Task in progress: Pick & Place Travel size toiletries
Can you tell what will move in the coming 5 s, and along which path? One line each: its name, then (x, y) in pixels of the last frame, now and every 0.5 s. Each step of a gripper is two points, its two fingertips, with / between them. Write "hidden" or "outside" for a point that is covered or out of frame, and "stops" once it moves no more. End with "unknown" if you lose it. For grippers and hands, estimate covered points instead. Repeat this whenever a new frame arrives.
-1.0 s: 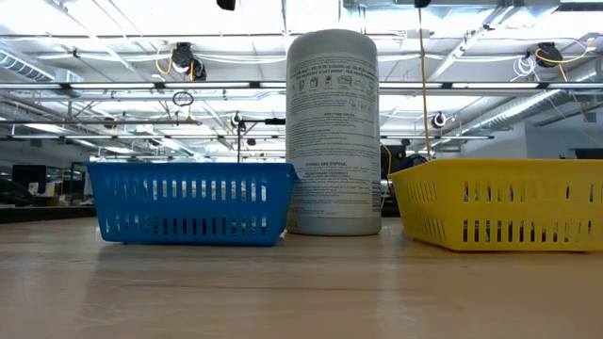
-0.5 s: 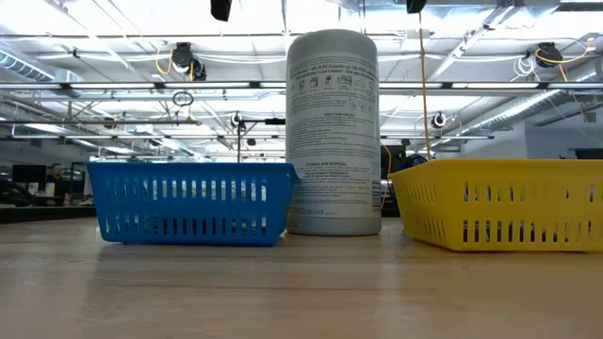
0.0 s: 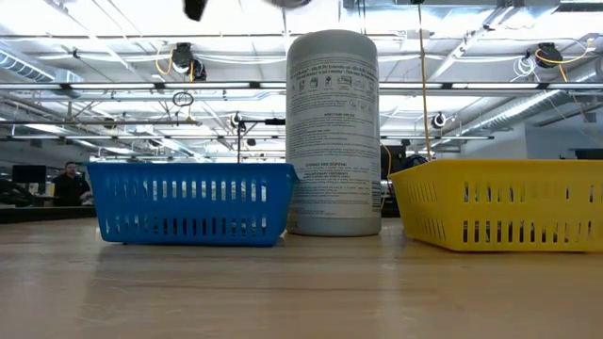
plastic-wrapped round silver item: (285, 0) (248, 22) (232, 67) (234, 112) (236, 135) (230, 162) (221, 188) (217, 205) stops
robot's left gripper: outside (233, 2)/outside (234, 68)/(235, 66) (232, 101)/(233, 100) (241, 116)/(244, 112) (236, 122)/(245, 106) (242, 77)/(250, 68) (252, 84)/(258, 82) (264, 55)/(266, 47) (206, 75)/(205, 65) (177, 101)/(176, 93)
robot's right gripper: outside outside outside/(424, 4) (435, 19)/(421, 35) (435, 20)/(422, 36) (435, 20)/(422, 36) (436, 25)/(422, 35) (450, 36)/(444, 41) (467, 7)/(464, 13) (497, 22)/(491, 29) (486, 68)/(481, 74)

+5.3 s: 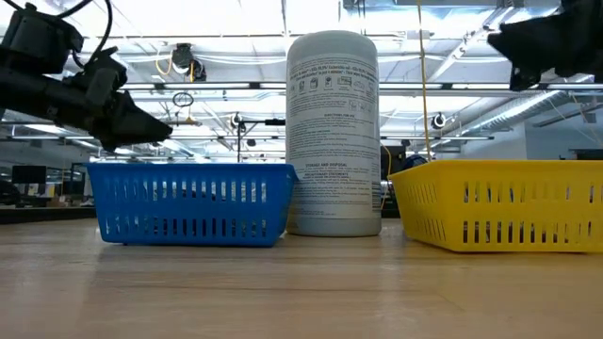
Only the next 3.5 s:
robot's left gripper: (171, 135)/(172, 129) (172, 119)/(170, 111) (156, 60)/(155, 50) stops
robot's right gripper: (498, 59)/(489, 66) (498, 63)/(488, 69) (498, 72)/(488, 78) stops

